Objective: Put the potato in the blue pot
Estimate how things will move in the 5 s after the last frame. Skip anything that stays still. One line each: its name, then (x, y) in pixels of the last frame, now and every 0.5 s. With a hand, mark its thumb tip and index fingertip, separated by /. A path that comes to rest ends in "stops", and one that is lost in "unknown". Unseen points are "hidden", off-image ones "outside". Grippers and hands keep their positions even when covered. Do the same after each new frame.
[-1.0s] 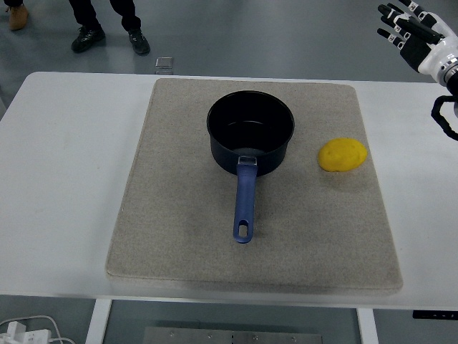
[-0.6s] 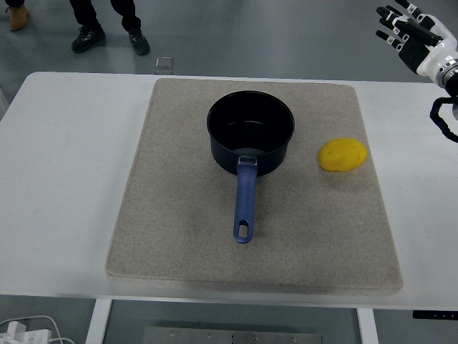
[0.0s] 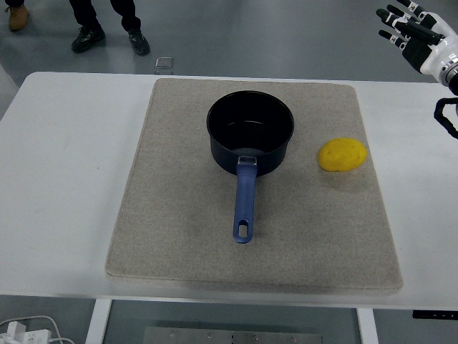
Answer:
black and white robot hand: (377, 11)/(396, 0) (370, 28)/(388, 12) (376, 25)/(394, 7) (386, 41)/(401, 8) (379, 123)/(376, 67) (337, 172)/(325, 119) (337, 171)/(327, 123) (334, 171)/(324, 125) (336, 173)/(324, 134) (340, 171)/(328, 138) (340, 168)/(329, 135)

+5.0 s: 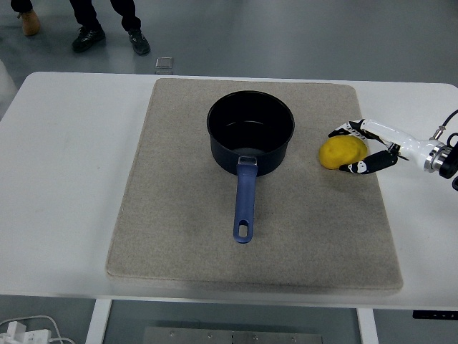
yellow potato: (343, 153) (344, 145) (357, 90) (324, 68) (272, 70) (249, 89) (249, 109) (248, 116) (249, 116) (243, 143) (243, 143)
black and white robot hand: (340, 168)/(329, 135) (341, 160)/(330, 128) (354, 107)/(342, 72) (321, 87)/(307, 49) (271, 87)/(254, 52) (249, 105)/(232, 72) (249, 125)/(233, 92) (248, 131)/(234, 99) (249, 130)/(232, 91) (250, 132)/(233, 82) (275, 94)/(268, 43)

